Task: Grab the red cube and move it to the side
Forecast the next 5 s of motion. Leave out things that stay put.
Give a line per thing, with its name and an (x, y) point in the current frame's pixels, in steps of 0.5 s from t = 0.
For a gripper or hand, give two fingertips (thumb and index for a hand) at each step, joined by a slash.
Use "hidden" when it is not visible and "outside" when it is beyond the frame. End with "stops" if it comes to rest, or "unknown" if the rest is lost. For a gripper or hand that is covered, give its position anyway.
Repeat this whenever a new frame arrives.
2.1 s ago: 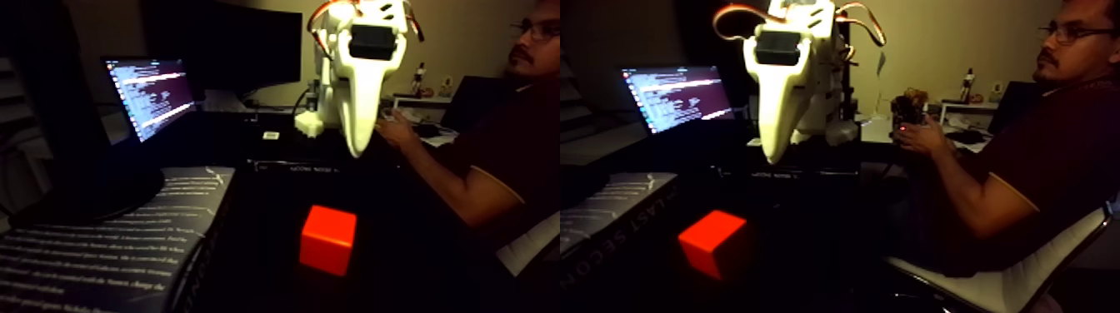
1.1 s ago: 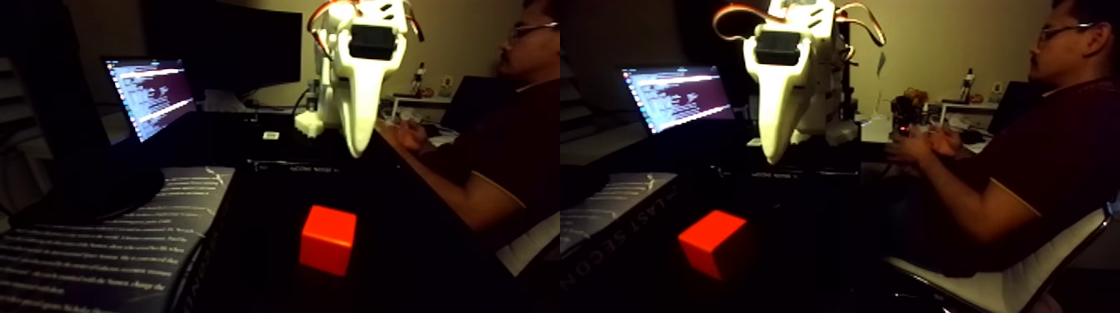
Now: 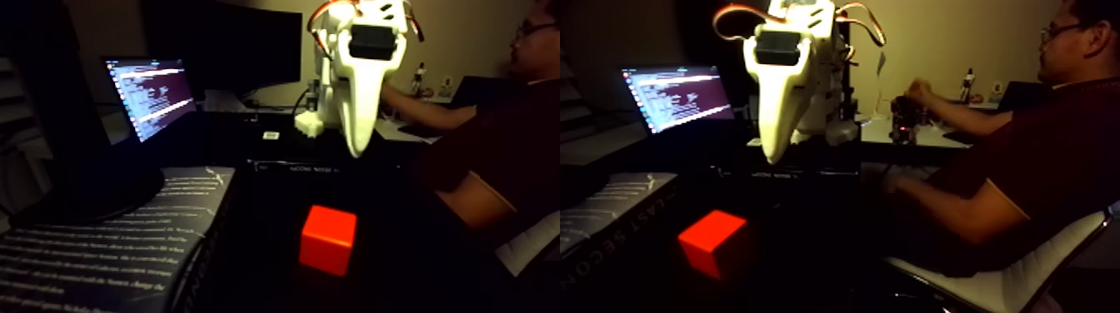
white robot gripper: (355, 152)/(355, 157) (355, 152)/(355, 157) (355, 152)/(355, 157) (355, 152)/(355, 157) (355, 152)/(355, 157) (352, 150)/(353, 156) (365, 96)/(372, 92) (362, 77)/(372, 73) (352, 101)/(362, 100) (352, 135)/(362, 131) (364, 178)/(408, 185)
human hand on the left: (395, 170)/(383, 175) (381, 123)/(370, 125) (377, 116)/(367, 118) (376, 119)/(366, 121) (376, 119)/(366, 121) (376, 115)/(366, 115) (372, 98)/(361, 99) (371, 90)/(361, 92) (371, 93)/(361, 94) (371, 87)/(361, 87) (369, 80)/(359, 80)
human hand on the right: (383, 94)/(375, 94) (386, 109)/(377, 106) (387, 115)/(378, 112) (387, 119)/(378, 115) (387, 119)/(378, 115) (385, 114)/(376, 110) (381, 99)/(372, 94) (380, 92)/(371, 85) (381, 94)/(373, 89) (380, 86)/(371, 80) (378, 80)/(369, 75)

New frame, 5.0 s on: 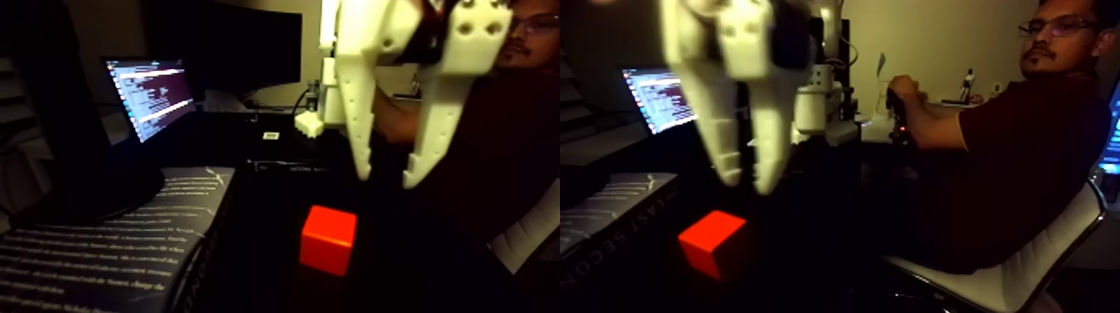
red cube: (327, 240) (327, 240) (327, 240) (327, 240) (327, 240) (327, 240) (327, 240) (327, 240) (319, 237) (327, 195) hidden
white robot gripper: (364, 178)/(408, 185) (312, 163)/(371, 176) (298, 162)/(380, 178) (299, 177)/(398, 195) (293, 199)/(399, 221) (292, 215)/(395, 242) (292, 227)/(380, 257) (293, 232)/(365, 259) (291, 228)/(351, 250) (300, 185)/(358, 202) outside

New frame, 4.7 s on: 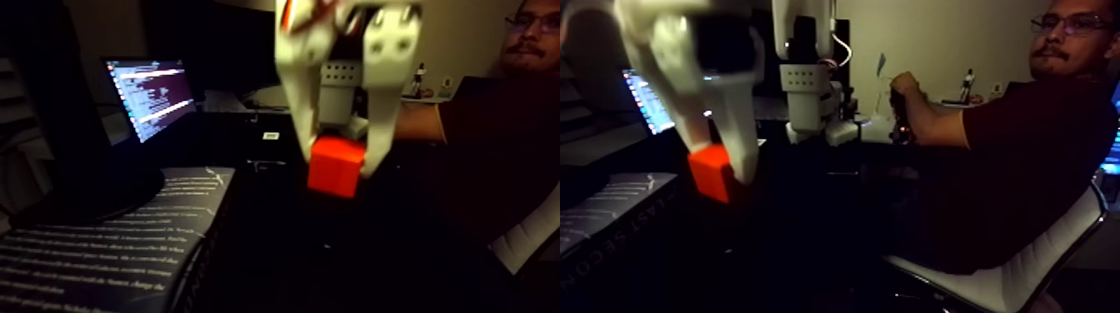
red cube: (336, 168) hidden (325, 21) (257, 39) (192, 102) (176, 137) (158, 156) (151, 175) (160, 184) stops
white robot gripper: (308, 157)/(367, 173) outside (306, 5)/(343, 5) (259, 30)/(258, 33) (203, 99)/(181, 105) (183, 135)/(163, 145) (166, 156)/(142, 169) (159, 176)/(138, 191) (166, 182)/(150, 198) (168, 186)/(145, 208) (174, 187)/(156, 212)

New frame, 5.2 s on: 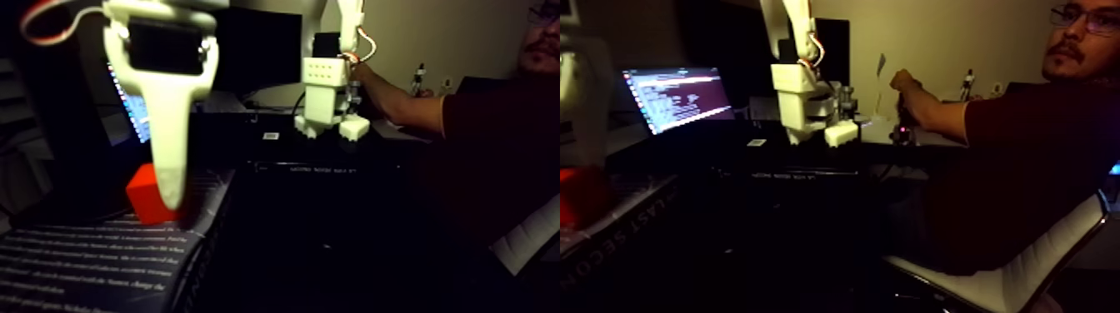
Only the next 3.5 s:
white robot gripper: (180, 185)/(171, 208) (194, 98)/(215, 107) (311, 79)/(394, 75) (336, 107)/(383, 107) (361, 136)/(373, 139) (366, 144)/(370, 148) stops
human hand on the left: (362, 65)/(352, 66) (362, 68)/(352, 72) (371, 80)/(361, 86) (374, 97)/(364, 101) (377, 114)/(367, 116) (374, 123)/(363, 125) (370, 129)/(357, 133) (366, 135)/(352, 140)
human hand on the right: outside outside (380, 87)/(371, 80) (384, 102)/(375, 96) (388, 116)/(379, 111) outside outside outside

